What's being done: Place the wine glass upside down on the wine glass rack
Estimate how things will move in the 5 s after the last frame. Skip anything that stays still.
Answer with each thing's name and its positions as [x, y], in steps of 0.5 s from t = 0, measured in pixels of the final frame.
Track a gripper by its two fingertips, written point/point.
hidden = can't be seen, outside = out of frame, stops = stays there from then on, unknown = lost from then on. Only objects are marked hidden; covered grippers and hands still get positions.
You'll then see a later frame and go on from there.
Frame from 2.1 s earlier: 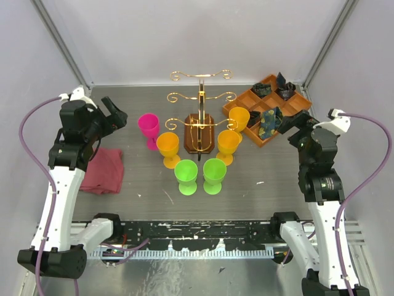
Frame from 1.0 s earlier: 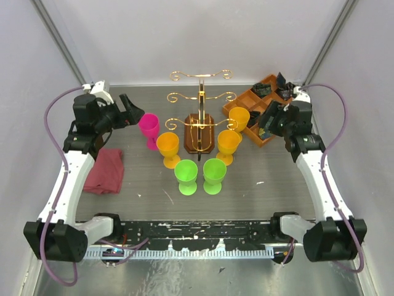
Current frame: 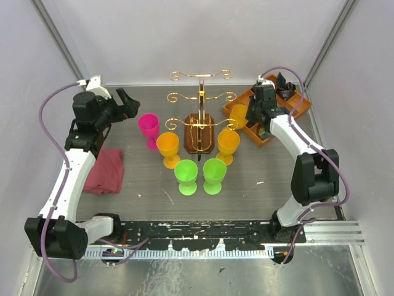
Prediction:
orange plastic wine glass: [238, 119] [253, 106] [259, 82] [218, 79] [172, 85] [151, 87] [139, 98] [139, 96] [141, 94] [143, 93] [147, 90]
left gripper: [119, 89]/[140, 104] [116, 79]/[137, 96] [108, 63]/[134, 81] [111, 63]/[136, 81] [128, 71]/[135, 92] [128, 79]/[135, 100] [131, 82]/[134, 100] [131, 84]/[133, 90] [132, 83]/[134, 88] [134, 81]/[135, 86] [136, 76]/[137, 80]
right gripper: [247, 116]/[249, 120] [262, 104]/[264, 105] [273, 82]/[275, 80] [234, 73]/[237, 76] [187, 77]/[190, 77] [164, 80]/[168, 79] [150, 91]/[154, 89] [152, 89]/[155, 87] [154, 88]/[158, 87] [157, 94]/[164, 87] [163, 100]/[178, 88]

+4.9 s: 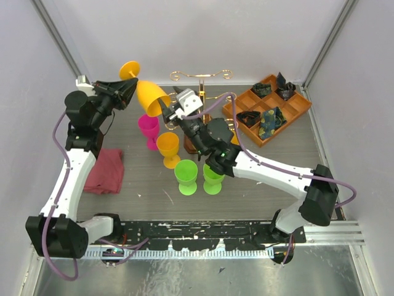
orange plastic wine glass: [148, 92] [143, 76] [153, 80] [165, 89] [169, 90] [176, 97] [180, 94] [180, 94] [172, 99] [168, 96] [172, 90]
left gripper: [137, 78]/[137, 82] [134, 61]/[134, 66] [149, 67]/[148, 71] [163, 80]/[164, 84] [168, 82]/[169, 86] [176, 88]/[176, 92] [180, 85]/[181, 89] [181, 85]/[181, 88] [170, 89]/[172, 93] [167, 87]/[167, 91] [171, 81]/[172, 85]
right gripper: [159, 99]/[175, 87] [187, 107]/[206, 98] [212, 118]/[232, 111] [229, 123]/[245, 113] [230, 124]/[245, 114] stops

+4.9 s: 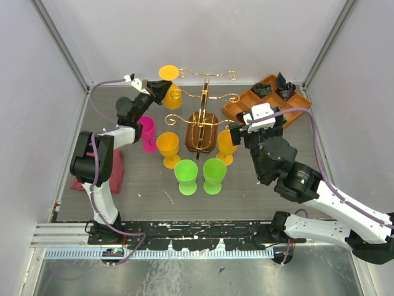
orange plastic wine glass: [171, 90] [175, 92] [179, 93] [182, 93] [186, 91] [182, 85] [178, 86] [179, 88] [182, 91] stops
left gripper: [171, 81]/[172, 84] [175, 82]/[176, 86] [180, 84]/[180, 87] [183, 84]/[183, 87] [187, 81]/[187, 85] [183, 77]/[183, 80] [179, 76]/[179, 79] [181, 78]/[181, 82] [181, 78]/[184, 85] [170, 79]/[178, 88] [160, 74]/[170, 82]
right gripper: [231, 126]/[245, 115] [236, 126]/[249, 116] [240, 127]/[254, 117] [240, 127]/[254, 117] [241, 127]/[254, 117] [241, 127]/[255, 117] [242, 127]/[255, 117] [242, 128]/[255, 117] [244, 128]/[257, 118] stops

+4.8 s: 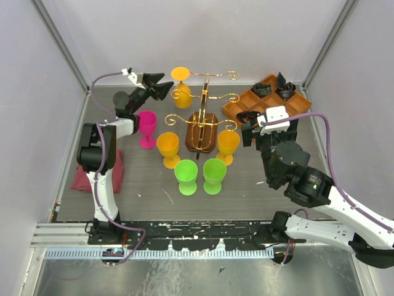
pink plastic wine glass: [147, 128] [143, 128] [140, 129] [140, 129] [140, 129] [140, 129] [139, 126] [123, 97] [136, 89] [147, 96] [152, 103]
left gripper: [164, 74]/[174, 83] [152, 74]/[162, 82] [139, 75]/[150, 83] [128, 83]/[141, 97] [129, 102]/[135, 120] [132, 109]/[136, 125] [128, 118]/[131, 124] [111, 98]/[114, 105] [118, 88]/[118, 94] [127, 91]/[124, 96] [133, 98]/[131, 102]
right gripper: [244, 128]/[257, 118] [246, 126]/[261, 117] [244, 125]/[261, 116] [221, 121]/[237, 115] [210, 123]/[224, 117] [215, 122]/[230, 118] [217, 123]/[231, 118] [203, 122]/[217, 116] [187, 116]/[201, 109] [178, 111]/[191, 103] [177, 107]/[186, 98]

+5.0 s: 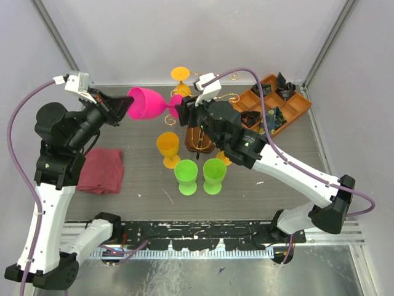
pink plastic wine glass: [152, 104] [152, 105] [152, 106] [167, 99] [176, 102] [163, 123] [152, 129] [146, 131] [148, 134] [151, 132] [134, 116]
left gripper: [134, 98]/[131, 103] [131, 100]/[132, 108] [128, 101]/[133, 112] [121, 105]/[137, 116] [124, 102]/[146, 114] [143, 96]/[156, 110] [150, 107]/[156, 122] [155, 114]/[155, 124] [158, 116]/[156, 121] [158, 114]/[160, 119] [138, 98]/[140, 102]
right gripper: [177, 107]/[186, 98] [179, 104]/[186, 98] [181, 101]/[186, 98] [197, 94]/[201, 91] [200, 96]/[203, 93] [177, 113]/[181, 110] [167, 112]/[171, 109] [162, 113]/[167, 110] [162, 116]/[168, 112] [169, 124]/[186, 106] [189, 140]/[224, 109]

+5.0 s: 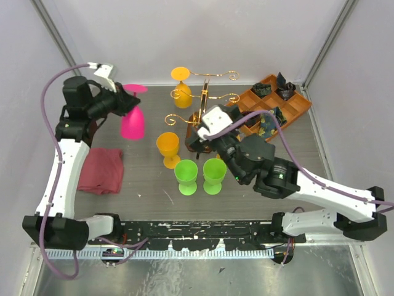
pink plastic wine glass: [133, 116] [142, 112] [158, 111] [168, 113] [175, 112] [179, 109] [173, 108] [171, 112] [174, 109] stops
left gripper: [137, 98]/[139, 102] [144, 96]/[145, 100] [160, 98]/[161, 102] [171, 104]/[173, 107] [179, 102]/[180, 105] [182, 99]/[184, 101] [174, 97]/[176, 100] [175, 100]/[177, 103] [173, 98]/[180, 106] [145, 100]/[158, 108] [115, 92]/[134, 96]
right gripper: [190, 141]/[225, 109] [224, 131]/[244, 115] [233, 134]/[252, 121] [240, 139]/[262, 122] [239, 138]/[261, 122] [237, 138]/[258, 122] [232, 137]/[252, 122] [231, 137]/[250, 122] [241, 135]/[260, 123] [236, 133]/[256, 121] [206, 136]/[222, 122]

